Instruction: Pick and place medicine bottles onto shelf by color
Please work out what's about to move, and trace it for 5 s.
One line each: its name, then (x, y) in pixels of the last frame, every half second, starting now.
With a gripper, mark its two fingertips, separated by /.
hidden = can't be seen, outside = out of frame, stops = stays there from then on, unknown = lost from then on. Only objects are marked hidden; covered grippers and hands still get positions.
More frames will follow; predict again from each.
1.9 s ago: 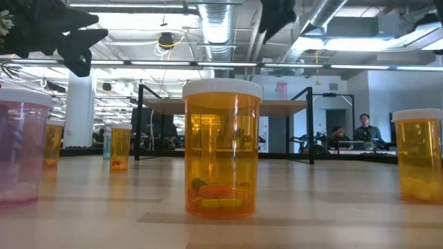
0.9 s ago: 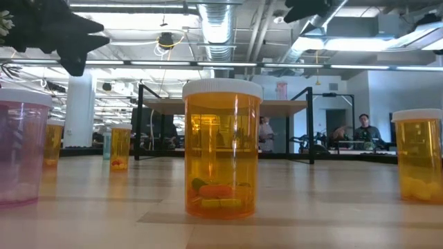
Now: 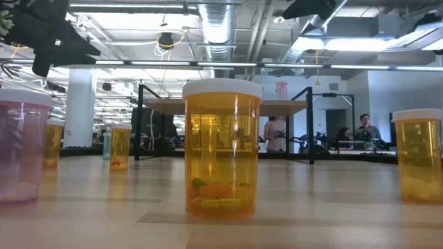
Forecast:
teal pill bottle: (108, 146) (108, 146) (108, 146) (108, 146) (108, 146) (108, 146) (108, 146) (107, 125) (117, 95) (151, 71) (179, 81)
robot's left gripper: (97, 62)/(101, 56) (96, 63)/(100, 57) (99, 88)/(107, 83) (96, 114)/(110, 114) (103, 129)/(115, 130) (106, 140)/(118, 142) (108, 143)/(115, 145) (108, 133)/(113, 134) (115, 87)/(120, 86) (151, 67)/(155, 67) (178, 86)/(182, 85)
robot's right gripper: outside/(283, 18) outside/(282, 16) outside/(280, 13) outside/(280, 13) outside/(280, 13) outside/(280, 13) outside/(280, 12) outside/(280, 11) outside/(280, 11) outside/(278, 8) outside/(276, 6)

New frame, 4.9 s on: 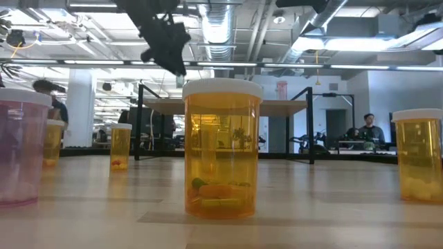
teal pill bottle: (179, 80) (178, 85) (177, 91) stops
robot's left gripper: (179, 78)/(183, 77) (177, 94)/(181, 93) (175, 93)/(182, 93) (162, 63)/(168, 61) (146, 35)/(148, 27) (136, 19)/(131, 4) stops
robot's right gripper: outside/(277, 6) outside/(277, 6) outside/(277, 5) outside/(277, 4) outside/(264, 13) (219, 62)/(227, 76) (204, 111)/(212, 119) (202, 130)/(211, 136) (199, 132)/(206, 136) (196, 116)/(201, 120) (193, 42)/(198, 49)

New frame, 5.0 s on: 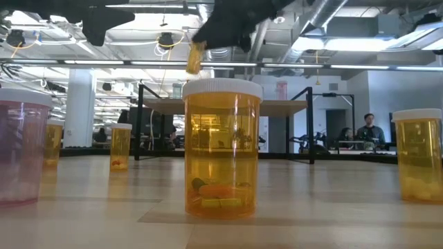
amber pill bottle: (195, 57) (206, 55) (208, 71) (210, 84) hidden hidden hidden hidden hidden hidden hidden
robot's right gripper: (193, 42)/(198, 49) (204, 45)/(209, 50) (212, 60)/(217, 65) (204, 75)/(209, 79) (208, 80)/(214, 84) (208, 80)/(215, 85) (209, 76)/(218, 83) (215, 62)/(226, 70) (209, 79)/(221, 88) stops

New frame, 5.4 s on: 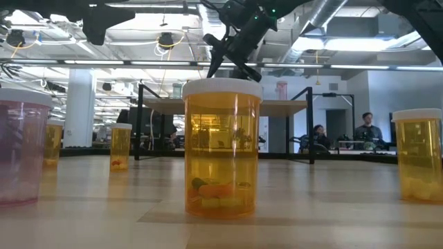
amber pill bottle: hidden hidden hidden hidden hidden hidden hidden hidden hidden (216, 65) (193, 31)
robot's left gripper: (135, 15)/outside (135, 15)/outside (135, 15)/(130, 0) (135, 15)/(130, 0) (135, 16)/(130, 1) (135, 16)/(130, 1) (135, 16)/(130, 2) (135, 16)/(130, 1) (135, 16)/(130, 1) (135, 16)/(130, 1) (145, 15)/outside
robot's right gripper: (206, 80)/(221, 91) (205, 79)/(220, 90) (205, 79)/(220, 90) (203, 77)/(218, 89) (207, 81)/(223, 91) (207, 99)/(223, 108) (208, 98)/(223, 106) (214, 102)/(227, 106) (219, 104)/(224, 105) (215, 77)/(220, 80) (188, 26)/(193, 32)

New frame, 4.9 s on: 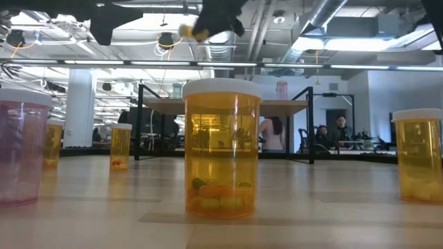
amber pill bottle: (194, 33) (188, 27) (192, 1) (185, 3) (184, 3) (184, 3) (182, 7) (175, 22) (168, 38) (166, 60) (170, 82)
robot's left gripper: (143, 14)/outside (147, 15)/outside (159, 6)/outside (165, 7)/outside (175, 6)/outside (185, 1)/outside outside outside (168, 6)/outside (169, 48)/(173, 45) (173, 80)/(178, 79)
robot's right gripper: (193, 35)/(198, 40) (186, 30)/(191, 36) outside/(183, 1) outside/(179, 9) outside/(178, 6) outside/(178, 7) outside/(178, 7) outside/(180, 13) (205, 18)/(213, 35) (234, 24)/(242, 38) (232, 21)/(240, 36)

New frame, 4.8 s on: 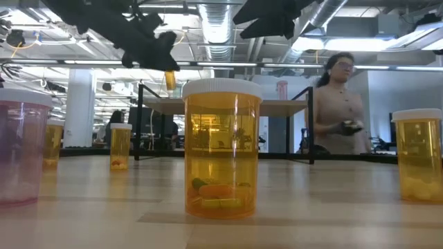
amber pill bottle: (170, 79) (170, 88) stops
robot's left gripper: (173, 71)/(178, 70) (172, 84)/(177, 83) (172, 86)/(179, 85) (170, 80)/(178, 79) (163, 59)/(172, 54) (154, 28)/(154, 15) (146, 20)/(140, 2) (143, 19)/(137, 1) stops
robot's right gripper: (233, 23)/(241, 38) (232, 19)/(240, 35) (232, 19)/(240, 35) (232, 19)/(240, 35) (232, 19)/(240, 35) (232, 16)/(240, 32) (230, 2)/(235, 22) (187, 22)/(194, 42) (147, 39)/(159, 57) (144, 35)/(158, 55) (146, 40)/(159, 59)

